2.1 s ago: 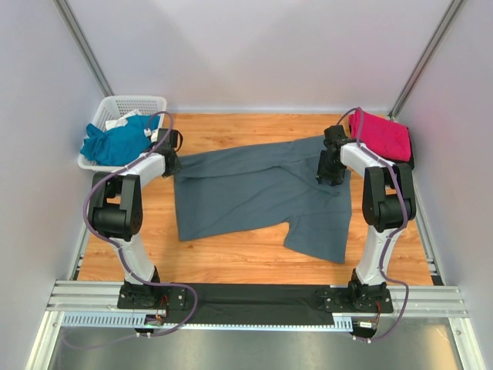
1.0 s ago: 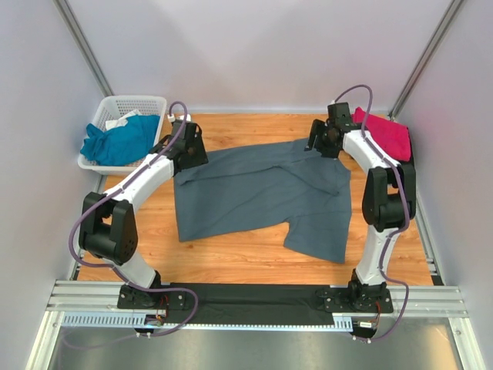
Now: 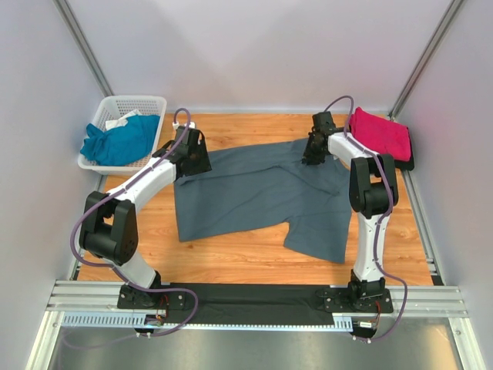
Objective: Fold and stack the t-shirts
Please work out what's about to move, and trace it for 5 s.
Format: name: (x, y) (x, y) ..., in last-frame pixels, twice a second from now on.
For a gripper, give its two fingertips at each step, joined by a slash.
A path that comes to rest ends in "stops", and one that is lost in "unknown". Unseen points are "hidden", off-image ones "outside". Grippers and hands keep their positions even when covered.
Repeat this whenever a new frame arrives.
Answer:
robot's left gripper: (199, 170)/(210, 167) (200, 172)/(210, 169) (202, 173)/(212, 171) (204, 176)/(213, 173) (208, 170)/(208, 170) (202, 166)/(202, 166) (206, 155)/(206, 155) (193, 154)/(193, 154) (184, 161)/(184, 161) (185, 154)/(185, 154) (186, 149)/(186, 149)
robot's right gripper: (304, 162)/(307, 163) (302, 163)/(303, 163) (292, 183)/(293, 184) (285, 183)/(300, 188) (317, 167)/(322, 169) (322, 176)/(323, 176) (328, 181)/(329, 182) (329, 177)/(330, 178) (329, 185)/(330, 186) stops

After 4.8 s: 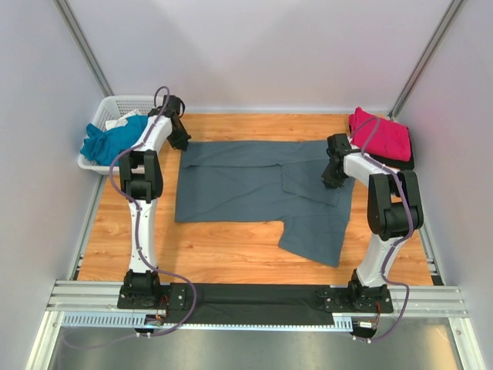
robot's left gripper: (185, 149)/(185, 149) (185, 141)/(188, 140) (162, 156)/(184, 145) (166, 231)/(181, 217) (170, 225)/(179, 215) (174, 221)/(180, 215) (174, 221)/(178, 218) (175, 220)/(175, 220) (175, 220)/(175, 220) (174, 220)/(174, 220) (170, 218)/(170, 218)
robot's right gripper: (328, 186)/(329, 186) (326, 172)/(333, 175) (332, 175)/(357, 190) (335, 221)/(356, 239) (334, 230)/(354, 249) (334, 232)/(354, 253) (334, 239)/(354, 260) (330, 246)/(349, 267) (325, 254)/(340, 270) (331, 257)/(335, 261) (336, 240)/(336, 240)

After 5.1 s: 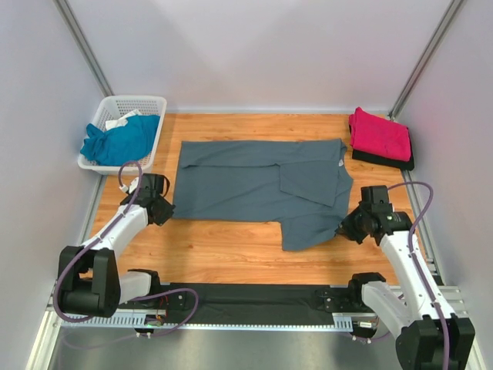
grey-blue t-shirt: (267, 187) (263, 177) (261, 171) (260, 167) (260, 166) (260, 165) (261, 168) (264, 180) (263, 192) (262, 193) (259, 188)
robot's left gripper: (169, 215)/(169, 215) (165, 200)/(165, 200) (164, 186)/(164, 186) (167, 170)/(167, 170) (174, 164)/(174, 164) (175, 159)/(175, 159) (174, 159)/(174, 159) (169, 196)/(169, 196) (168, 228)/(168, 228) (165, 232)/(165, 232) (164, 218)/(164, 218)
robot's right gripper: (337, 231)/(337, 231) (338, 181)/(338, 181) (333, 143)/(333, 143) (333, 135)/(333, 135) (338, 135)/(338, 135) (336, 133)/(336, 133) (338, 144)/(338, 144) (345, 210)/(345, 210) (349, 233)/(349, 233) (348, 241)/(348, 241) (349, 195)/(349, 195)

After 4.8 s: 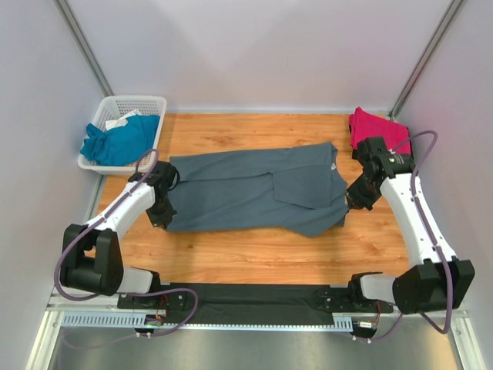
grey-blue t-shirt: (260, 190) (257, 183) (257, 178) stops
robot's left gripper: (164, 227)/(164, 227) (163, 202)/(163, 202) (163, 185)/(163, 185) (163, 183)/(163, 183) (164, 183)/(164, 183) (164, 183)/(164, 183) (163, 184)/(163, 184) (158, 178)/(174, 172) (215, 146)/(237, 141) (284, 156)/(303, 164) (285, 162)/(301, 173)
robot's right gripper: (352, 207)/(352, 207) (343, 172)/(343, 172) (335, 151)/(335, 151) (332, 144)/(332, 144) (329, 143)/(329, 143) (326, 143)/(326, 143) (323, 145)/(323, 145) (315, 130)/(327, 136) (312, 145)/(329, 156) (336, 165)/(350, 176) (336, 173)/(349, 181)

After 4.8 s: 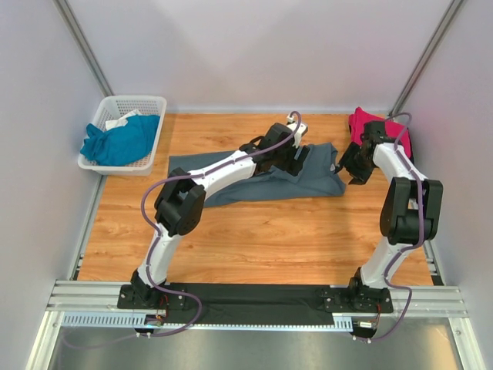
grey-blue t-shirt: (255, 176) (255, 176) (255, 176) (255, 176) (255, 176) (255, 176) (253, 175) (252, 186) (252, 196) stops
robot's left gripper: (285, 159)/(302, 169) (289, 167)/(302, 178) (287, 174)/(299, 184) (291, 178)/(291, 178) (280, 162)/(290, 167) (214, 161)/(234, 163) (208, 190)/(226, 190) (228, 213)/(246, 216) (252, 224)/(269, 230) (233, 226)/(252, 230) (236, 246)/(253, 250)
robot's right gripper: (336, 173)/(349, 182) (336, 173)/(347, 181) (333, 172)/(342, 179) (332, 173)/(340, 180) (331, 169)/(340, 177) (299, 159)/(316, 173) (291, 159)/(308, 172) (283, 145)/(300, 156) (259, 136)/(277, 147) (260, 135)/(279, 145) (260, 151)/(281, 159)

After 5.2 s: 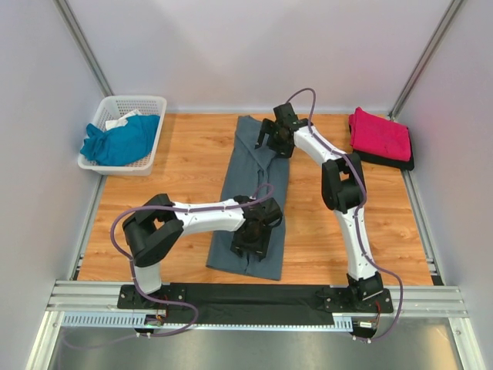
robot's left gripper: (243, 256)/(260, 260) (253, 250)/(270, 254) (235, 187)/(254, 185) (250, 149)/(267, 149) (260, 140)/(272, 142) (261, 145)/(272, 147) (260, 145)/(271, 148) (259, 149)/(268, 151) (262, 152)/(262, 152) (256, 152)/(256, 152) (245, 153)/(245, 153)
robot's right gripper: (258, 148)/(278, 156) (251, 143)/(270, 151) (254, 118)/(274, 126) (282, 115)/(301, 127) (284, 131)/(301, 144) (281, 131)/(296, 144) stops

